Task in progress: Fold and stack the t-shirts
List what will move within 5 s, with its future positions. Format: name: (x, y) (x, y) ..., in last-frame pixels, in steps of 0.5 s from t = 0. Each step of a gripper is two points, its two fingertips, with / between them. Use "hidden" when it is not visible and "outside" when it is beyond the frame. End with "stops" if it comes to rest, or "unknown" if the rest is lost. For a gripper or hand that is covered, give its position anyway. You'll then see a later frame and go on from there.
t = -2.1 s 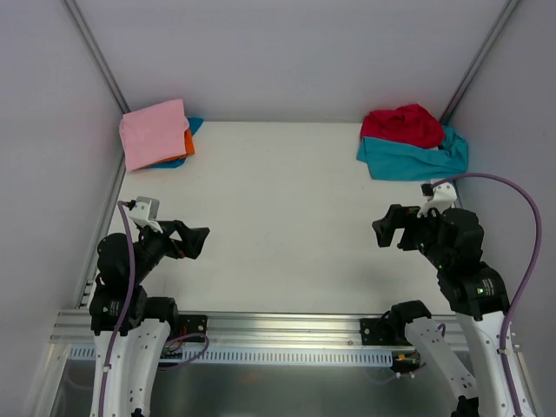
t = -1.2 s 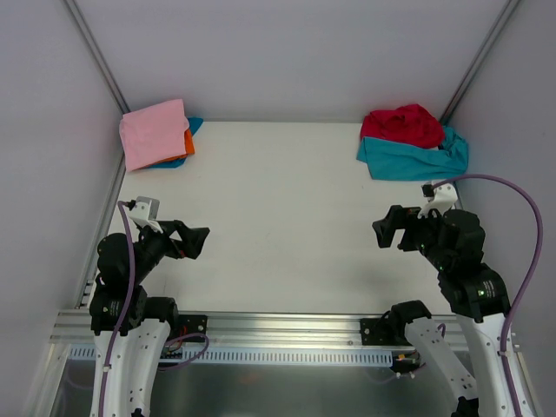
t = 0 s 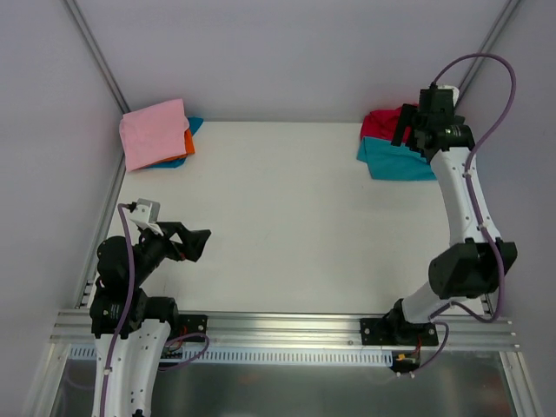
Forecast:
teal t-shirt: (415, 158) (415, 158) (415, 158) (415, 158) (415, 158) (415, 158) (415, 158) (410, 159) (375, 166) (333, 181) (304, 197)
robot's right gripper: (404, 141)/(437, 149) (412, 152)/(438, 164) (362, 140)/(385, 147) (360, 150)/(383, 157) (364, 150)/(383, 156) (365, 146)/(384, 153) (374, 151)/(374, 151) (361, 159)/(361, 159) (310, 152)/(310, 152) (249, 194)/(249, 194) (233, 213)/(256, 206)

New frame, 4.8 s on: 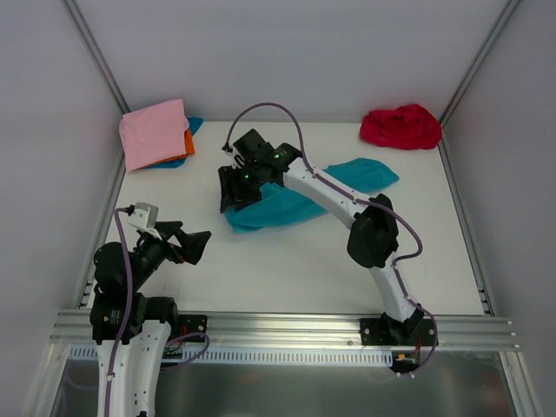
robot's left gripper: (181, 221)/(209, 230) (182, 225)/(208, 224) (204, 212)/(233, 222) (230, 214)/(248, 234) (233, 225)/(249, 243) (232, 231)/(248, 246) (230, 233)/(247, 245) (225, 231)/(241, 239) stops
robot's right gripper: (223, 211)/(237, 209) (276, 187)/(303, 180) (330, 208)/(363, 204) (340, 227)/(372, 222) (343, 230)/(376, 225) (347, 230)/(380, 226) (348, 230)/(381, 226) (347, 232)/(380, 228) (347, 233)/(380, 229) (346, 235)/(379, 230) (346, 238)/(378, 233)

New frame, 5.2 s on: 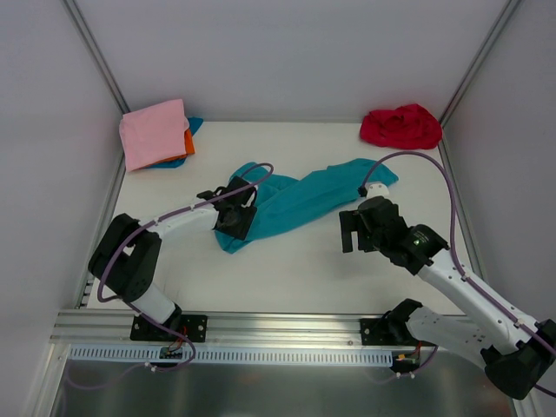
teal t-shirt: (297, 201) (297, 201) (300, 196) (291, 211) (288, 215) (292, 211) (302, 248) (313, 262) (314, 263) (314, 263) (318, 256)
robot's left gripper: (226, 230)/(241, 236) (233, 236)/(238, 238) (229, 221)/(230, 221) (220, 237)/(221, 237) (220, 241)/(221, 241) (221, 240)/(222, 240) (222, 240)/(223, 240) (223, 242)/(224, 243) stops
robot's right gripper: (345, 238)/(377, 233) (346, 237)/(378, 233) (349, 228)/(381, 226) (320, 168)/(347, 169) (323, 185)/(324, 185) (354, 175)/(354, 175) (380, 248)/(383, 248) (360, 239)/(390, 246) (351, 250)/(380, 257) (371, 256)/(371, 256) (381, 217)/(381, 217)

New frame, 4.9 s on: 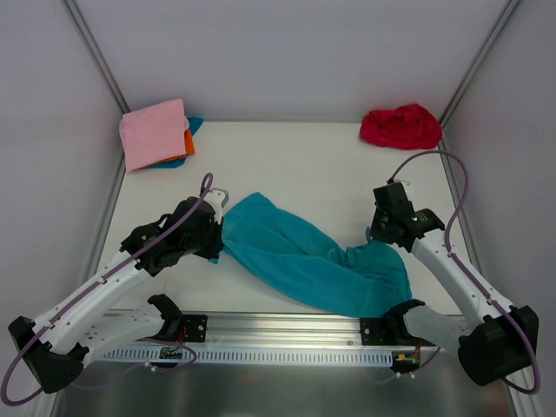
teal t-shirt: (317, 262) (320, 238) (323, 220) (311, 242) (306, 253) stops
robot's left gripper: (221, 245)/(222, 246) (220, 239)/(221, 240) (204, 206)/(204, 207) (200, 232)/(228, 244) (225, 207)/(256, 217) (235, 194)/(262, 202) (246, 202)/(270, 211) (249, 197)/(273, 206) (248, 192)/(272, 199) (252, 191)/(274, 198) (263, 194)/(264, 195)
robot's right gripper: (377, 234)/(377, 234) (402, 196)/(402, 196) (418, 181)/(418, 181) (392, 205)/(428, 210) (387, 206)/(420, 212) (378, 220)/(409, 227) (378, 223)/(409, 231) stops

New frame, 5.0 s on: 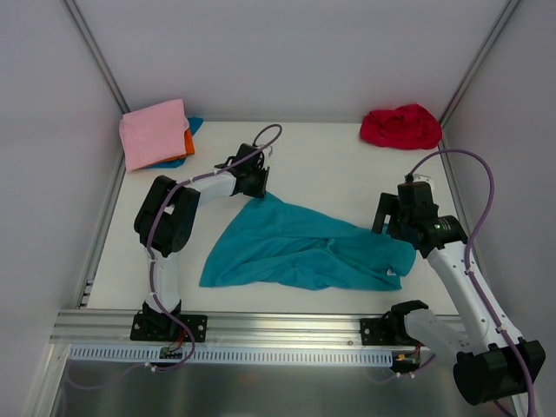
teal t-shirt: (304, 249) (302, 248) (293, 245) (290, 245) (290, 246) (290, 246) (296, 232) (300, 183) (326, 207) (321, 230) (325, 192)
robot's left gripper: (262, 194)/(265, 195) (261, 194)/(262, 194) (235, 184)/(236, 185) (228, 197)/(229, 197) (226, 201)/(227, 201) (228, 202)/(229, 202) (225, 199)/(226, 199) (204, 148)/(205, 148) (154, 146)/(156, 146) (148, 151)/(149, 152) (216, 117)/(217, 118)
robot's right gripper: (379, 225)/(410, 232) (379, 225)/(410, 232) (375, 226)/(405, 232) (369, 202)/(395, 209) (368, 195)/(391, 205) (373, 197)/(373, 197) (392, 166)/(392, 166) (425, 127)/(425, 127) (486, 150)/(486, 150) (488, 152)/(488, 152) (425, 107)/(425, 107)

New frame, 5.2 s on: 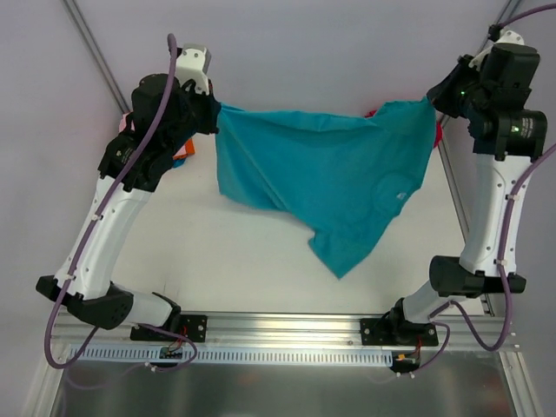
teal t-shirt: (330, 170) (322, 180) (320, 203) (323, 236) (316, 234) stops
robot's left gripper: (218, 103)/(219, 104) (166, 112)/(167, 112) (124, 147)/(125, 147) (177, 142)/(178, 142) (220, 159)/(221, 159) (201, 158)/(234, 160) (200, 182)/(233, 182) (209, 244)/(237, 239) (197, 264)/(225, 256) (201, 266)/(226, 259) (203, 261)/(227, 256)
robot's right gripper: (433, 92)/(433, 92) (483, 113)/(483, 113) (501, 155)/(501, 155) (457, 133)/(457, 133) (405, 149)/(405, 149) (389, 127)/(417, 139) (395, 164)/(427, 175) (387, 213)/(418, 224) stops

